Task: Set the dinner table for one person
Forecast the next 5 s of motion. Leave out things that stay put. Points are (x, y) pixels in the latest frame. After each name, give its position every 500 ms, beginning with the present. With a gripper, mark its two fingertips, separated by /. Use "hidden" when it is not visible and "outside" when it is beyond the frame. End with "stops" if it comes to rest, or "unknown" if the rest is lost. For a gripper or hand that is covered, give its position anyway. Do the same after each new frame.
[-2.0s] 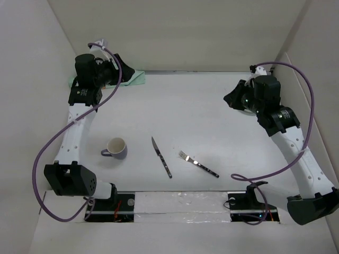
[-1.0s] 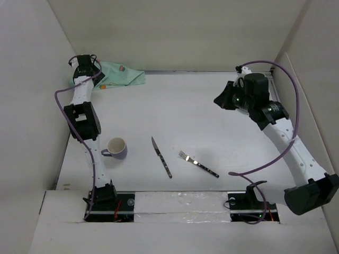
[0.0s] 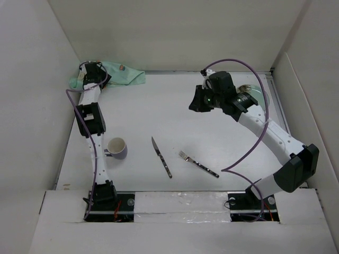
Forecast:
green cartoon-print placemat: (109, 75) (127, 78) (160, 82) (161, 95) (159, 103) (160, 105) (161, 108) (173, 112) (188, 117) (189, 117) (184, 105)
robot's left gripper: (107, 82)/(110, 77) (125, 82)/(126, 81) (152, 58)/(153, 57) (158, 71)/(159, 70) (156, 80)/(157, 79) (153, 89)/(154, 88) (150, 96)/(152, 95) (150, 97)/(158, 95) (148, 111)/(150, 111) (140, 126)/(152, 124) (148, 112)/(150, 112)
robot's right gripper: (189, 107)/(190, 107) (193, 106)/(193, 106) (202, 104)/(208, 105) (199, 105)/(212, 108) (194, 109)/(203, 114) (188, 106)/(197, 110) (195, 110)/(195, 110) (216, 96)/(216, 96) (230, 112)/(230, 112) (226, 110)/(226, 110) (224, 105)/(224, 105)

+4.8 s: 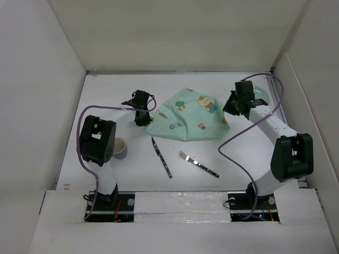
green cartoon-print placemat: (189, 117) (176, 82) (169, 85) (171, 95) (174, 97) stops
robot's left gripper: (147, 124)/(148, 124) (138, 54)/(140, 53) (114, 53)/(116, 52) (127, 89)/(137, 85) (123, 98)/(125, 98) (131, 114)/(138, 111) (130, 114)/(135, 111) (131, 112)/(135, 110) stops
robot's right gripper: (224, 109)/(224, 109) (226, 62)/(226, 62) (239, 51)/(239, 51) (225, 104)/(225, 104) (224, 104)/(224, 104) (220, 101)/(220, 101) (218, 101)/(218, 101) (216, 101)/(216, 101) stops

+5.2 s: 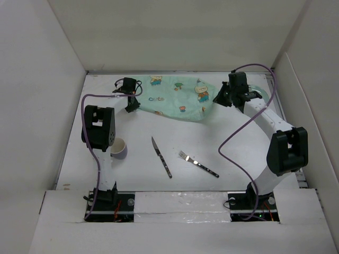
green cartoon-print placemat: (174, 97) (176, 94) (189, 73) (179, 95) (180, 58) (175, 101) (175, 109) (175, 112) stops
robot's left gripper: (133, 110)/(135, 109) (131, 95)/(132, 94) (95, 31)/(96, 30) (120, 48)/(122, 47) (114, 55)/(115, 54) (122, 112)/(123, 111) (119, 126)/(120, 126) (118, 132)/(119, 132) (118, 134)/(119, 133) (119, 114)/(123, 111) (133, 96)/(136, 95)
robot's right gripper: (213, 101)/(213, 101) (221, 92)/(221, 92) (265, 48)/(265, 48) (243, 57)/(243, 57) (246, 48)/(246, 48) (228, 114)/(228, 114) (228, 127)/(228, 127) (229, 132)/(229, 132) (228, 133)/(228, 133) (231, 116)/(238, 120) (258, 104)/(260, 109)

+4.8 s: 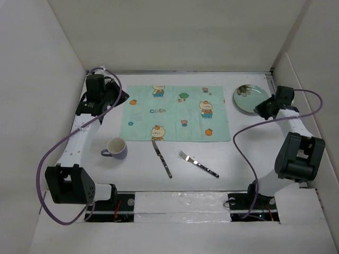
green plate with flower: (252, 98) (252, 98) (252, 98) (253, 95) (252, 98) (250, 100) (219, 94) (179, 96) (172, 106) (173, 113) (173, 113)
robot's left gripper: (128, 96)/(129, 95) (133, 100)/(139, 98) (134, 102)/(140, 99) (131, 101)/(136, 98) (132, 95)/(136, 94) (132, 96)/(136, 95) (134, 96)/(138, 95) (135, 97)/(138, 95) (133, 97)/(136, 95) stops
robot's right gripper: (254, 109)/(254, 109) (259, 107)/(261, 113) (261, 110)/(262, 113) (262, 110)/(262, 112) (263, 110)/(263, 110) (263, 113)/(263, 113) (240, 98)/(240, 98) (189, 97)/(189, 97) (188, 105)/(188, 105) (186, 117)/(189, 120) (191, 107)/(191, 107)

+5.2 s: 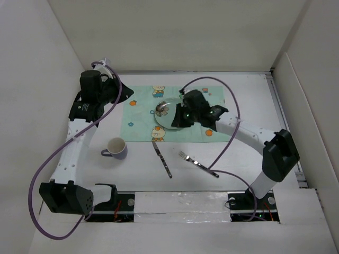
black-handled knife: (161, 157) (161, 157) (160, 159) (175, 138) (198, 106) (200, 112) stops
black-handled fork: (198, 164) (198, 164) (198, 164) (198, 164) (198, 164) (198, 164) (198, 164) (198, 164) (198, 164) (189, 165) (164, 148)
robot's right gripper: (172, 125)/(172, 125) (162, 162)/(169, 158) (164, 167)/(165, 166) (172, 136)/(173, 136) (203, 118)/(204, 118) (201, 119)/(202, 119) (199, 120)/(205, 120) (195, 166)/(203, 163) (198, 169)/(209, 166) (192, 175)/(193, 174) (161, 153)/(162, 152)

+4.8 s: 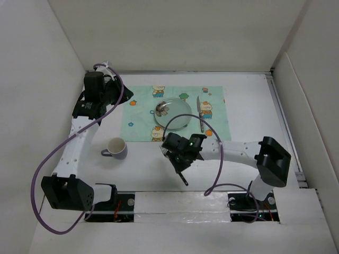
black-handled fork: (174, 165) (143, 116) (147, 114) stops
purple mug: (117, 149) (117, 149) (117, 149) (117, 149) (117, 149) (117, 149) (121, 149) (140, 134) (213, 79) (215, 86) (215, 89)
robot's left gripper: (129, 94)/(132, 93) (126, 104)/(130, 102) (128, 111)/(131, 109) (127, 112)/(131, 110) (126, 111)/(130, 109) (111, 81)/(112, 80) (110, 82)/(115, 80) (112, 84)/(120, 81) (123, 94)/(131, 92) (125, 90)/(133, 88) (126, 89)/(133, 87)
robot's right gripper: (178, 171)/(179, 170) (144, 122)/(145, 122) (147, 118)/(148, 118) (145, 120)/(147, 120) (144, 120)/(148, 120) (122, 126)/(132, 123) (127, 145)/(128, 145) (145, 122)/(145, 122) (224, 83)/(224, 83) (225, 86)/(225, 86) (223, 88)/(225, 89)

